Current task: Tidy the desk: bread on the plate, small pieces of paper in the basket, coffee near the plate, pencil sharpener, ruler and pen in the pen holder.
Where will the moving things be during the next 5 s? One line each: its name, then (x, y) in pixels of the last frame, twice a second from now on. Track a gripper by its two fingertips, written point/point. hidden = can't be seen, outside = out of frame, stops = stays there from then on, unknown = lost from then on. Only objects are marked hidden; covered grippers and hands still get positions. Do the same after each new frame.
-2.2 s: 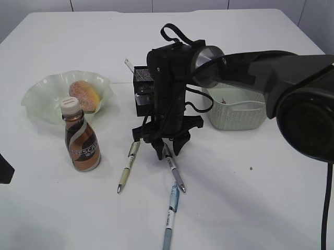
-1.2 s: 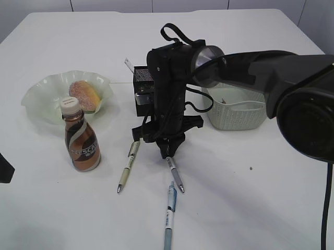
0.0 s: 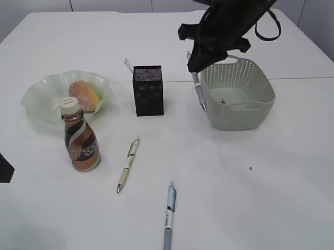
gray and white pen: (197, 82) (171, 39) (158, 34) (158, 39) (158, 46) (157, 65) (153, 82) (149, 85) stops
robot's right gripper: (189, 68)/(192, 69) (170, 24)/(173, 25) (159, 22)/(161, 22) (159, 23)/(161, 24) (160, 30)/(162, 31) (158, 33)/(160, 33) (154, 35)/(161, 35) (162, 52)/(170, 54) (182, 55)/(195, 55) (159, 114)/(175, 113) (161, 188)/(178, 186)

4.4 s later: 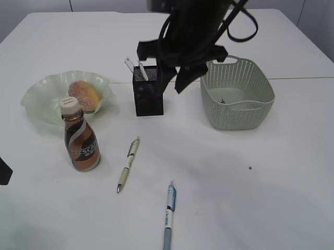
blue pen: (170, 220) (170, 220) (170, 220) (170, 220) (170, 220) (170, 220) (173, 218) (181, 182) (191, 116) (182, 87) (172, 57)
robot's left gripper: outside/(7, 180) outside/(9, 172) outside/(11, 167) outside/(11, 167) outside/(11, 167) outside/(11, 164) outside/(11, 163) outside/(11, 166) outside/(10, 168) outside/(8, 174) outside/(8, 175)
robot's right gripper: (159, 85)/(174, 85) (162, 176)/(180, 174) (155, 186)/(172, 186) (158, 197)/(175, 196) (161, 202)/(177, 200) (161, 203)/(177, 201) (167, 202)/(173, 202) (162, 166)/(168, 166) (194, 63)/(199, 64) (179, 29)/(183, 31) (169, 25)/(173, 26)

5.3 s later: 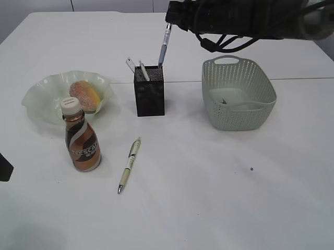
blue pen: (166, 39) (162, 45) (159, 51) (159, 72) (159, 78) (159, 78) hidden hidden (159, 78) hidden hidden
robot's left gripper: outside/(8, 175) outside/(8, 175) outside/(8, 175) outside/(8, 174) outside/(8, 174) outside/(8, 174) outside/(9, 170) outside/(10, 167) stops
robot's right gripper: (169, 17)/(173, 19) (166, 24)/(170, 25) (159, 35)/(162, 35) (155, 35)/(165, 35) (158, 36)/(169, 37) (168, 69)/(182, 71) (130, 104)/(150, 107) (118, 114)/(136, 119) (115, 127)/(132, 131) (117, 140)/(134, 144) (122, 149)/(138, 152)

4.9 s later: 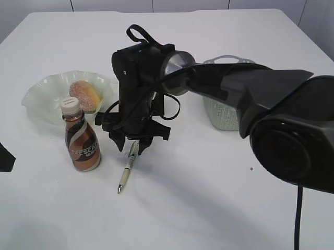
pale yellow pen: (128, 165) (128, 165) (128, 165) (130, 166) (132, 166) (129, 168) (138, 139) (154, 92) (171, 45) (164, 34) (158, 33)
robot's left gripper: outside/(10, 166) outside/(11, 164) outside/(11, 163) outside/(11, 163) outside/(10, 163) outside/(10, 163) outside/(10, 163) outside/(10, 164) outside/(8, 173) outside/(7, 176) outside/(6, 178)
robot's right gripper: (121, 147)/(137, 150) (125, 152)/(140, 155) (128, 153)/(143, 155) (132, 154)/(139, 155) (133, 154)/(136, 154) (130, 158)/(133, 158) (128, 136)/(131, 136) (161, 78)/(163, 78) (176, 31)/(178, 33) (160, 16)/(161, 17) (157, 21)/(158, 21)

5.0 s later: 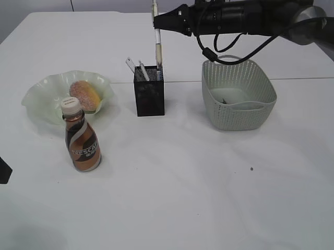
pale yellow pen: (158, 33) (158, 32) (156, 33) (154, 36) (154, 53) (153, 68) (152, 77) (151, 81) stops
robot's left gripper: outside/(6, 178) outside/(6, 180) outside/(6, 180) outside/(8, 176) outside/(8, 175) outside/(8, 175) outside/(8, 174) outside/(9, 171) outside/(8, 173) outside outside
robot's right gripper: (157, 21)/(158, 21) (159, 17)/(160, 17) (157, 26)/(158, 26) (153, 25)/(154, 25) (150, 35)/(152, 34) (148, 41)/(155, 39) (155, 37)/(165, 40) (180, 32)/(194, 38) (221, 29)/(239, 32) (259, 75)/(279, 74) (323, 104)/outside

